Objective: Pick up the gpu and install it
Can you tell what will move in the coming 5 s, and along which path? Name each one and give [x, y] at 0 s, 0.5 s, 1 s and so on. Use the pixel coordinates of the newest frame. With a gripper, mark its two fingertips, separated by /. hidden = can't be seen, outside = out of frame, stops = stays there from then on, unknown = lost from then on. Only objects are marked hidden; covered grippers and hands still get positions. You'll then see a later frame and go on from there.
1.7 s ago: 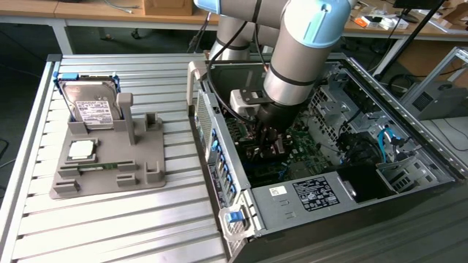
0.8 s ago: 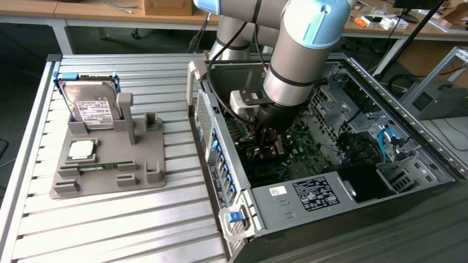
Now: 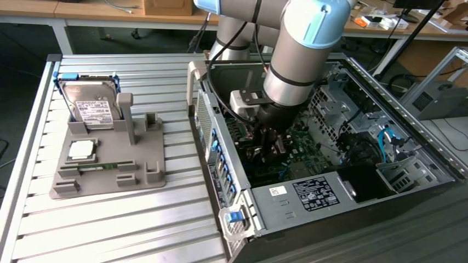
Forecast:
gripper: [255, 146]/[261, 163] [257, 141]/[264, 158] [260, 134]/[267, 152] [261, 137]/[267, 149] [264, 143]/[265, 146] [268, 145]/[268, 145] [276, 144]/[276, 144] [285, 143]/[285, 143] [287, 142]/[288, 142] [291, 141]/[291, 141] [295, 137]/[296, 137]

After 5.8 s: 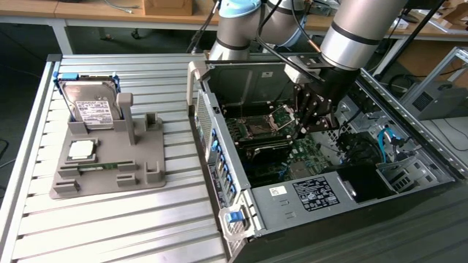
gripper: [298, 136]/[298, 136] [298, 136]/[298, 136] [297, 136]/[297, 136] [292, 137]/[292, 137] [285, 137]/[285, 137] [280, 137]/[280, 137] [276, 137]/[276, 137] [272, 136]/[272, 136] [269, 133]/[269, 133] [267, 133]/[267, 133] [264, 133]/[264, 133]

